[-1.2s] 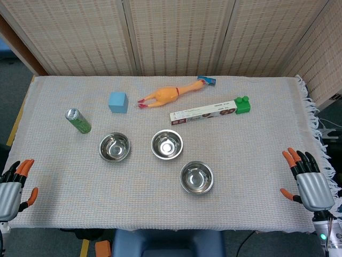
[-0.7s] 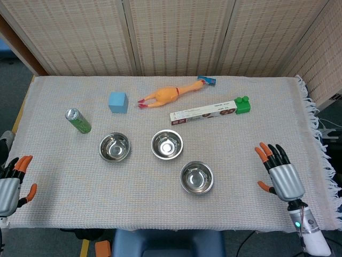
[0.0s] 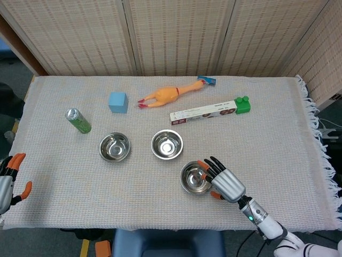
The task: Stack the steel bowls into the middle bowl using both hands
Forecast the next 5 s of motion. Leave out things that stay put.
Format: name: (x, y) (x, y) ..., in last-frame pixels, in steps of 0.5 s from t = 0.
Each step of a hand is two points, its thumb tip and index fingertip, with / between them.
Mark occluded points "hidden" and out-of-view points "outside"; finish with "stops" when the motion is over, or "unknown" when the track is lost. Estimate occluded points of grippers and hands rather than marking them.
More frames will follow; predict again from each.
steel bowl: (197, 178) (194, 174) (192, 160) (179, 141) (170, 142) (166, 143) stops
steel bowl: (114, 147) (114, 147) (114, 147) (114, 147) (114, 147) (114, 147) (114, 147) (114, 147) (116, 145) (134, 133) (161, 140)
left robot hand: (30, 183)/(25, 154) (26, 181)/(20, 153) (23, 181)/(16, 152) (18, 180)/(10, 152) (16, 180)/(7, 152) (24, 178)/(17, 150) (68, 173)/(69, 148) (99, 167)/(103, 150) (110, 160)/(113, 151) (128, 150)/(131, 141) (153, 154)/(156, 146)
right robot hand: (212, 193)/(203, 176) (207, 186)/(202, 176) (204, 172)/(201, 163) (190, 153)/(188, 144) (181, 154)/(173, 137) (200, 155)/(193, 130) (251, 162)/(251, 132) (276, 168)/(279, 136) (277, 169)/(280, 137) (278, 170)/(281, 137) (279, 169)/(283, 136)

